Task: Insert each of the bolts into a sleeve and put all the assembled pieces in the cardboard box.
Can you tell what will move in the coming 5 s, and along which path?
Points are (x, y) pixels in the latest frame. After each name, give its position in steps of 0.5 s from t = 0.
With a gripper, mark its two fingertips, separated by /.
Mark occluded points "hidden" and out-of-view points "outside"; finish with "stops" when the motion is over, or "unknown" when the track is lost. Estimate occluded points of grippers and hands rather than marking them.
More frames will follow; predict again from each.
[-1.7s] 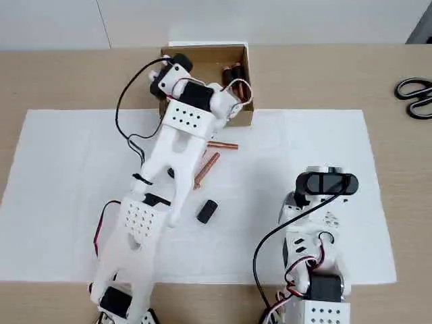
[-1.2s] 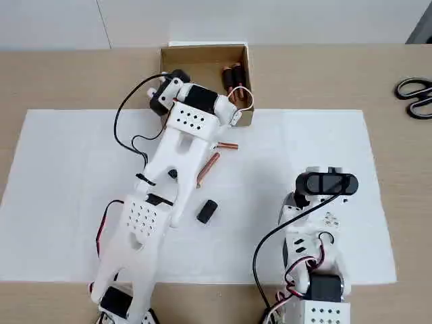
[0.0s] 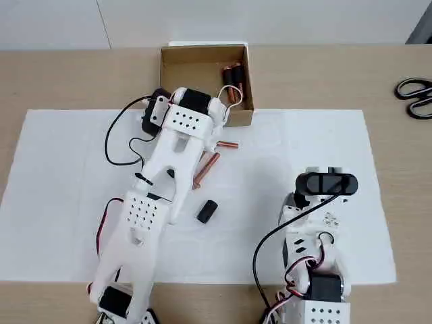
copper bolt: (216, 144) (217, 142) (216, 144) (215, 151) (219, 136) (239, 111) (252, 78) (243, 108) (222, 112) (225, 98) (235, 106)
black sleeve: (301, 198) (301, 198) (301, 198) (301, 198) (301, 198) (301, 198) (294, 192) (268, 174) (255, 159) (256, 152) (251, 153)
left gripper: (209, 151)/(216, 134) (211, 150)/(216, 136) (211, 147)/(214, 140) (209, 153)/(213, 145) (213, 138)/(216, 131) (232, 108)/(239, 103) (245, 72)/(256, 69) (236, 102)/(250, 102) (214, 106)/(232, 107) (218, 92)/(236, 92) (227, 102)/(246, 101)
right gripper: (292, 192)/(307, 193) (292, 192)/(307, 193) (292, 192)/(307, 193) (292, 192)/(307, 193) (292, 192)/(307, 193) (292, 192)/(307, 193) (285, 187)/(300, 186) (259, 171)/(274, 165) (245, 156)/(261, 148) (246, 148)/(263, 141) (241, 149)/(257, 141)

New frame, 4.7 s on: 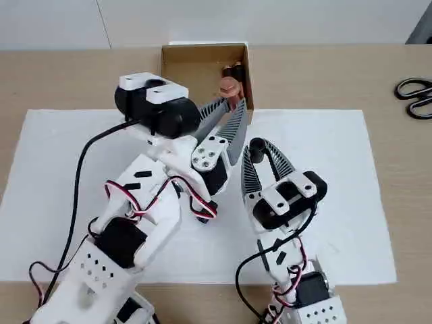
copper bolt: (234, 103) (236, 108) (238, 117) (240, 128) (241, 150) (243, 154) (268, 149) (282, 127) hidden hidden hidden
black sleeve: (257, 150) (247, 154) (245, 156) (244, 156) (244, 156) (244, 156) (268, 150) (281, 129) hidden hidden hidden
left gripper: (225, 99)/(244, 99) (229, 104)/(247, 103) (231, 112)/(248, 113) (234, 122)/(249, 124) (229, 135)/(250, 144) (183, 127)/(210, 135) (154, 141)/(168, 145) (136, 150)/(140, 151) (120, 147)/(124, 148) stops
right gripper: (246, 146)/(264, 139) (237, 151)/(253, 142) (235, 152)/(251, 143) (235, 153)/(251, 144) (234, 153)/(250, 142) (233, 153)/(251, 143) (258, 144)/(277, 137) (272, 125)/(291, 120) (256, 98)/(271, 94) (224, 82)/(237, 76) (208, 81)/(220, 75)

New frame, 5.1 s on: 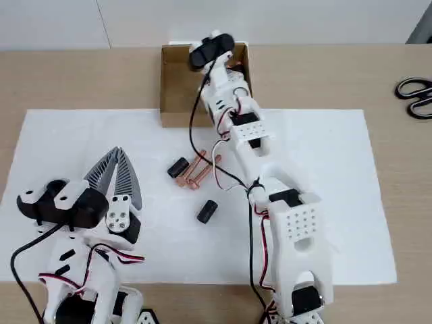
left gripper: (117, 147)/(121, 148) (117, 147)/(121, 148) (117, 147)/(121, 148) (117, 147)/(121, 148) (117, 147)/(121, 148) (117, 147)/(121, 148) (117, 147)/(121, 148) (117, 147)/(121, 148) (117, 147)/(121, 148) (121, 155)/(125, 155) (121, 157)/(126, 157)
right gripper: (206, 82)/(218, 76) (201, 85)/(212, 78) (196, 87)/(208, 78) (193, 87)/(210, 65) (205, 67)/(236, 46) (234, 83)/(268, 63) (263, 100)/(301, 80) (304, 132)/(342, 122) (278, 171)/(308, 168) (244, 191)/(268, 197) (215, 195)/(236, 208)

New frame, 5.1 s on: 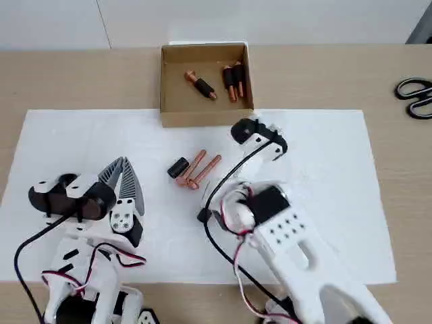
black sleeve: (207, 211) (207, 211) hidden hidden hidden (288, 138) (296, 155) (302, 169) (298, 166) (293, 163) (303, 161)
left gripper: (121, 157)/(126, 157) (121, 157)/(126, 157) (121, 157)/(126, 157) (121, 157)/(126, 157) (121, 157)/(126, 157) (121, 157)/(126, 158) (137, 156)/(142, 157) (167, 134)/(173, 136) (179, 144)/(185, 146) (191, 154)/(197, 157) (196, 157)/(202, 161)
right gripper: (209, 196)/(230, 209) (203, 201)/(222, 215) (198, 205)/(215, 217) (202, 207)/(213, 215) (226, 173)/(238, 180) (276, 133)/(294, 136) (284, 150)/(301, 151) (294, 164)/(309, 165) (289, 162)/(305, 162) (284, 160)/(301, 159) (294, 160)/(311, 158)

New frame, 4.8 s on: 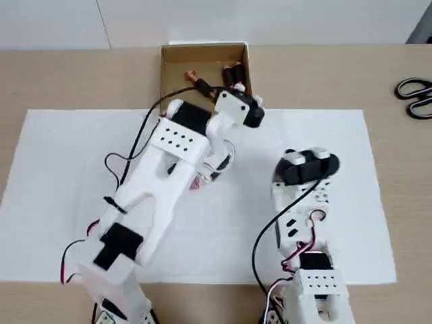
black sleeve: (290, 161) hidden hidden hidden hidden hidden hidden hidden hidden (300, 161) (300, 161)
copper bolt: (205, 172) (205, 172) (205, 172) (205, 172) (205, 172) hidden hidden (165, 181) (165, 184) (164, 186) (164, 189)
left gripper: (198, 160)/(204, 163) (199, 158)/(205, 163) (199, 159)/(212, 170) (195, 163)/(210, 175) (196, 167)/(211, 179) (201, 170)/(209, 176) (210, 156)/(217, 161) (175, 169)/(177, 176) (154, 180)/(154, 188) (155, 181)/(155, 192) (159, 174)/(161, 187)
right gripper: (281, 159)/(298, 157) (300, 162)/(317, 160) (304, 163)/(321, 162) (304, 163)/(321, 162) (304, 163)/(321, 162) (305, 163)/(322, 162) (305, 163)/(321, 162) (304, 163)/(321, 162) (305, 163)/(322, 162) (297, 161)/(313, 160) (291, 160)/(308, 158)

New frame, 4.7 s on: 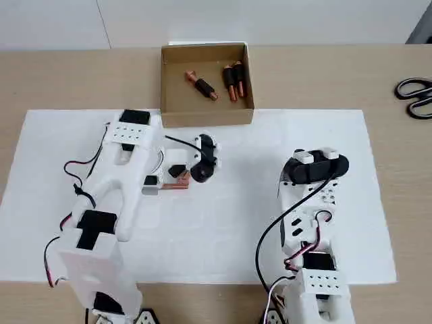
left gripper: (157, 180)/(157, 193) (161, 170)/(165, 183) (165, 160)/(173, 173) (163, 168)/(174, 169) (161, 176)/(174, 165) (158, 183)/(173, 163) (152, 190)/(164, 168) (145, 196)/(155, 173) (140, 174)/(151, 152) (140, 198)/(154, 174) (155, 205)/(168, 182)

